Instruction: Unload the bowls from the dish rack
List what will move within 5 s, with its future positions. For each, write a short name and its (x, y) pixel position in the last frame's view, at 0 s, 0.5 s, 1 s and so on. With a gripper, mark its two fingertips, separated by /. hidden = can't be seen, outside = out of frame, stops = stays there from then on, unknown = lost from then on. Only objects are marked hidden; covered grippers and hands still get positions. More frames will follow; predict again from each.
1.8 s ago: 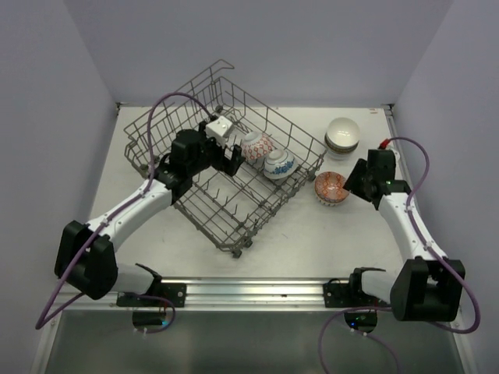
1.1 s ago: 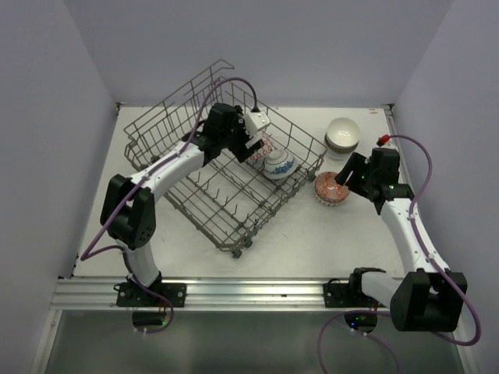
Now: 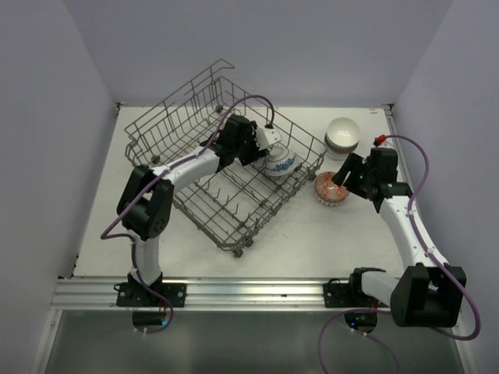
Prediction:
red-patterned bowl with blue interior: (258, 145) (263, 141) (264, 141) (264, 141) (264, 141) (264, 141) (264, 141) (256, 136) (246, 130) (237, 155) (244, 163)
robot's left gripper: (248, 139)/(255, 155) (252, 151)/(254, 157) (246, 137)/(256, 162) (256, 134)/(264, 159) (253, 132)/(261, 155) (256, 134)/(262, 152) (255, 135)/(262, 153) (258, 127)/(267, 146) (229, 130)/(245, 143) (224, 150)/(230, 156) (229, 157)/(231, 163)
robot's right gripper: (333, 178)/(349, 186) (333, 178)/(349, 186) (333, 178)/(349, 186) (332, 178)/(348, 186) (331, 179)/(347, 187) (331, 180)/(347, 187) (331, 179)/(347, 187) (333, 177)/(349, 184) (330, 167)/(348, 174) (279, 165)/(293, 164) (251, 158)/(261, 157)

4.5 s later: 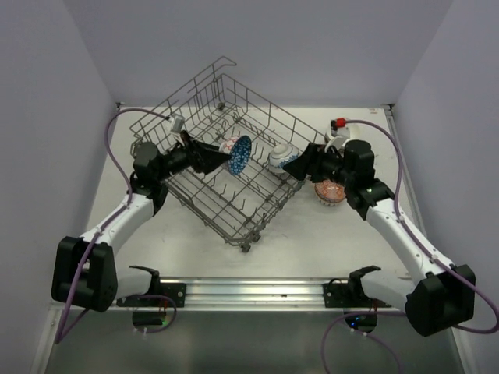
red-patterned bowl with blue interior: (236, 154) (243, 163) (248, 160) (308, 143) (353, 168) (339, 182) (333, 185) stops
robot's left gripper: (222, 149)/(230, 155) (228, 157)/(230, 162) (232, 155)/(235, 160) (193, 131)/(217, 140) (181, 143)/(210, 154) (183, 144)/(211, 155) (186, 145)/(213, 157) (201, 149)/(225, 164) (240, 133)/(259, 152) (274, 140)/(291, 158) (279, 142)/(297, 161)
robot's right gripper: (284, 166)/(299, 166) (252, 159)/(264, 157) (253, 158)/(254, 158) (302, 148)/(303, 148) (366, 184)/(367, 185) (349, 191)/(351, 192) (341, 179)/(354, 187) (348, 167)/(363, 176) (340, 175)/(355, 184) stops

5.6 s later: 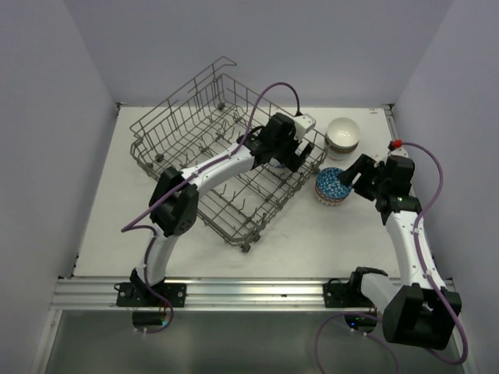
white bowl with blue flowers: (285, 158) hidden hidden hidden (288, 150) (281, 148) (253, 146) (237, 152) (241, 161) (243, 164) (267, 156)
robot's left gripper: (283, 147)/(302, 164) (282, 148)/(302, 165) (283, 148)/(301, 164) (287, 149)/(301, 163) (291, 147)/(302, 162) (289, 144)/(298, 160) (255, 124)/(274, 137) (222, 148)/(230, 150) (226, 149)/(229, 152) (231, 154)/(235, 157) (220, 147)/(237, 158)
robot's right gripper: (339, 175)/(354, 184) (339, 175)/(354, 184) (339, 175)/(354, 184) (339, 176)/(354, 184) (339, 176)/(354, 185) (339, 176)/(354, 184) (340, 175)/(355, 183) (307, 164)/(321, 166) (258, 168)/(272, 166) (251, 158)/(253, 158) (272, 158)/(274, 158)

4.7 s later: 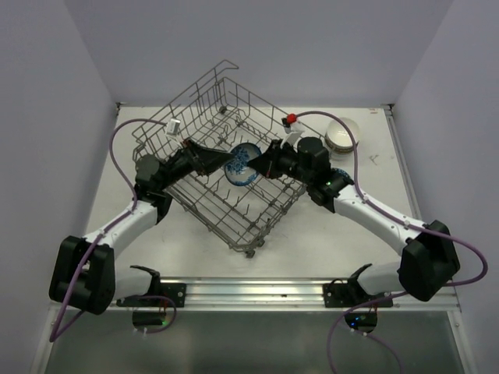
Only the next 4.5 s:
white bowl with blue flowers: (243, 164) (278, 152) (348, 159) (338, 180) stops
robot's left gripper: (230, 153)/(234, 155) (209, 142)/(231, 156) (202, 151)/(227, 164) (202, 150)/(227, 163) (202, 151)/(227, 164) (203, 151)/(228, 164) (204, 151)/(228, 164) (201, 149)/(226, 163) (189, 146)/(216, 158) (155, 165)/(186, 169)
robot's right gripper: (251, 162)/(251, 161) (292, 152)/(294, 152) (361, 169)/(362, 170) (351, 190)/(352, 191) (342, 182)/(354, 187) (349, 180)/(355, 183) (352, 188)/(354, 189) (347, 166)/(371, 177) (335, 153)/(361, 162) (321, 159)/(349, 161)

